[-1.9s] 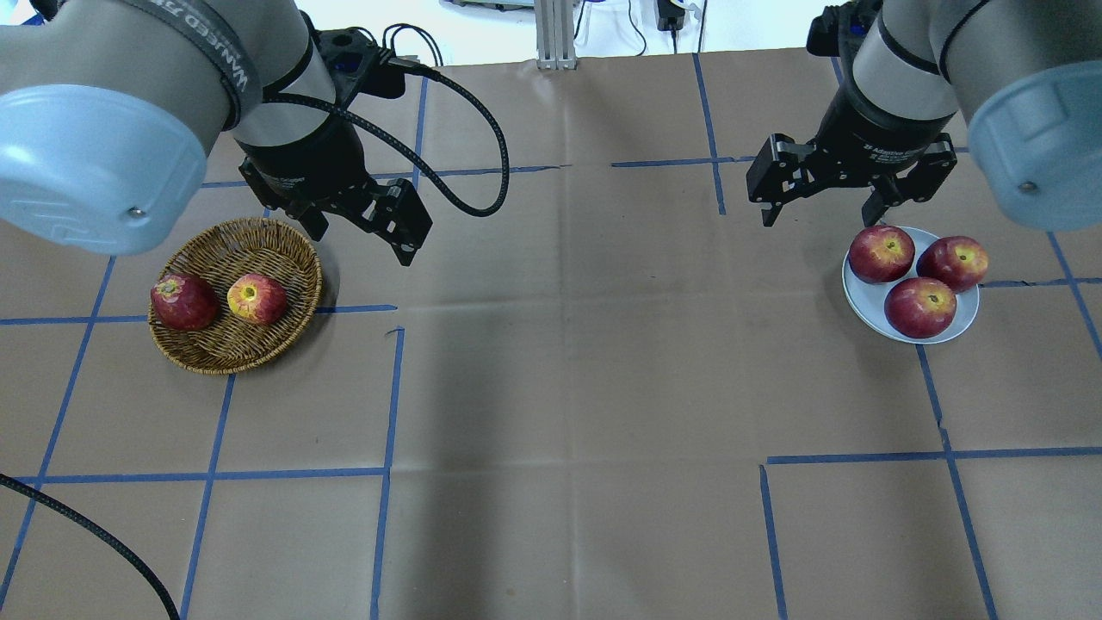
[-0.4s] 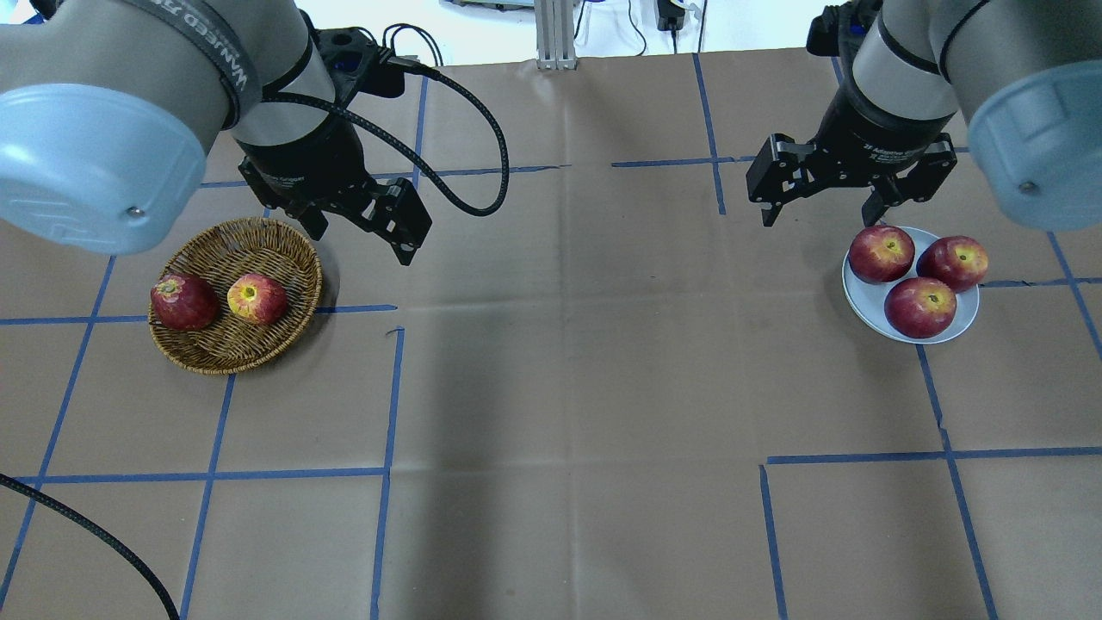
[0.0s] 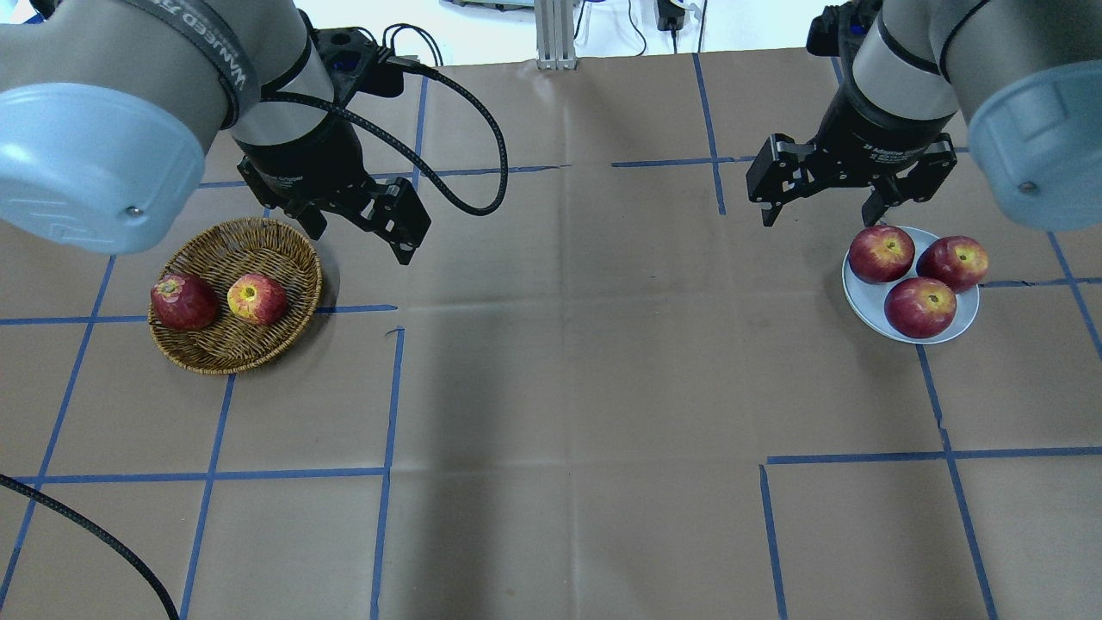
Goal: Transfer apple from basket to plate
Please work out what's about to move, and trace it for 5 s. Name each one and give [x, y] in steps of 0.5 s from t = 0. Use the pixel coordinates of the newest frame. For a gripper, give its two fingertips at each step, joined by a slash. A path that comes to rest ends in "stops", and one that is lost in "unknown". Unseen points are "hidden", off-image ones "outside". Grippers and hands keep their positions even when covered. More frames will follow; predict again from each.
red-yellow apple: [257, 300] [257, 300] [257, 300] [257, 300] [257, 300] [257, 300] [255, 300] [254, 300] [246, 281] [335, 255] [448, 267]
robot's left gripper: [323, 233]/[405, 255] [250, 202]/[335, 213] [189, 202]/[265, 205] [201, 227]/[260, 239] [211, 255]/[264, 266] [223, 271]/[274, 282] [233, 284]/[282, 295] [242, 299]/[283, 308] [243, 286]/[272, 291] [313, 257]/[349, 259] [435, 274]/[473, 272]

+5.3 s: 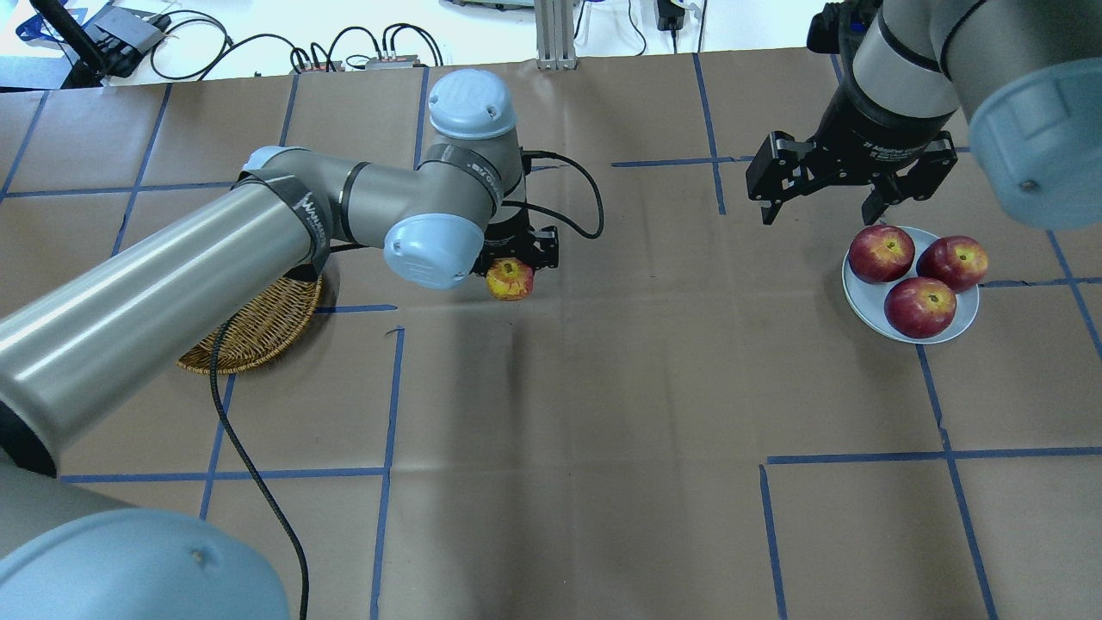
red-yellow apple: [510, 277] [549, 283] [566, 299] stops
robot's left gripper: [487, 280]/[523, 277] [529, 287]/[564, 283] [550, 303]/[588, 301] [548, 310]/[594, 307] [543, 296]/[603, 293] [514, 263]/[581, 260] [387, 225]/[465, 234] [243, 229]/[333, 243] [224, 235]/[313, 249] stops
robot's right gripper: [770, 215]/[862, 217] [770, 216]/[861, 217] [770, 216]/[862, 217] [770, 215]/[862, 217] [770, 214]/[862, 216] [770, 214]/[862, 216] [770, 214]/[862, 215] [764, 200]/[857, 204] [671, 180]/[757, 190] [543, 197]/[617, 205] [534, 243]/[601, 249]

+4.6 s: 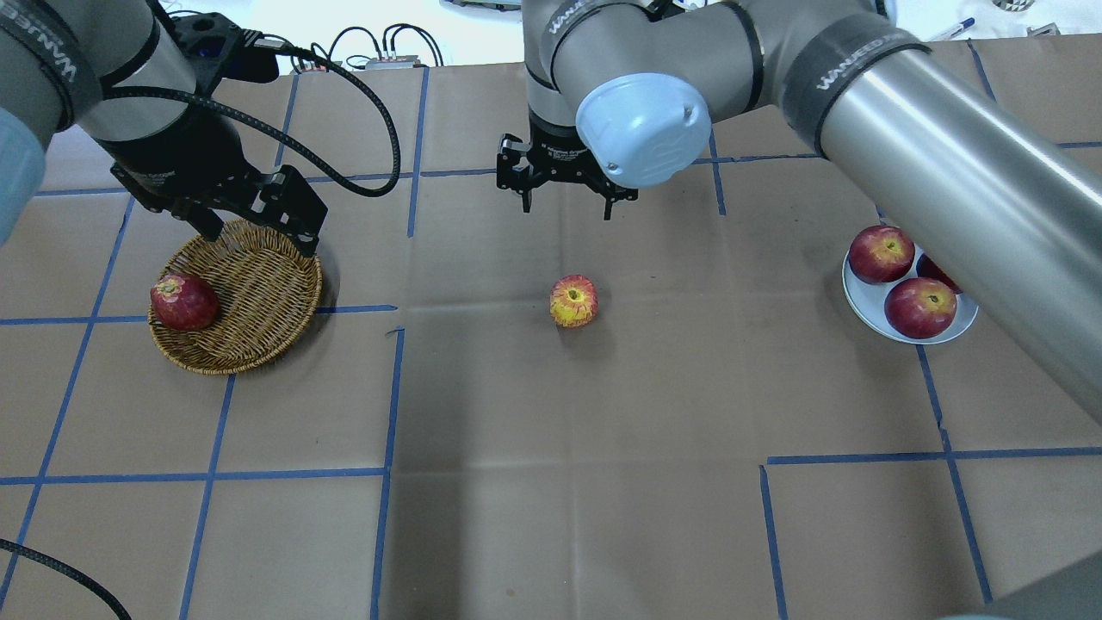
red-yellow apple: [573, 301] [573, 301] [573, 301] [573, 305] [586, 272] [683, 230] [845, 226] [929, 233] [948, 237] [950, 246] [945, 251]
robot's left gripper: [220, 233]/[308, 248] [221, 243]/[309, 257] [223, 250]/[311, 265] [211, 253]/[302, 268] [208, 257]/[300, 273] [203, 246]/[295, 261] [193, 244]/[286, 260] [179, 268]/[275, 284] [99, 286]/[209, 294] [59, 311]/[177, 320] [76, 312]/[191, 320]
robot's right gripper: [535, 203]/[608, 211] [536, 248]/[602, 254] [545, 281]/[606, 286] [547, 297]/[605, 302] [558, 281]/[596, 284] [646, 225]/[687, 227] [845, 228]/[888, 225] [920, 235]/[959, 229] [920, 237]/[957, 230] [925, 248]/[963, 241] [920, 251]/[972, 242]

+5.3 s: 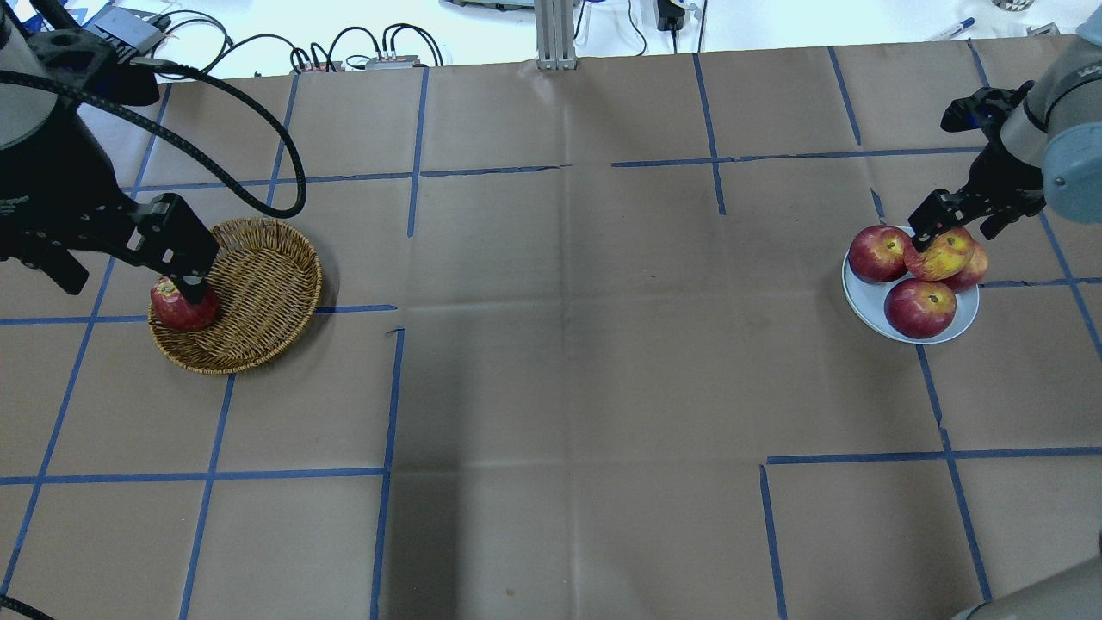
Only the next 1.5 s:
robot's left gripper: [84, 281]/[197, 290] [115, 260]/[221, 266] [130, 250]/[233, 256] [134, 252]/[236, 258]
robot's right gripper: [922, 240]/[987, 229] [927, 194]/[1003, 182] [826, 207]/[916, 200] [777, 244]/[871, 238]

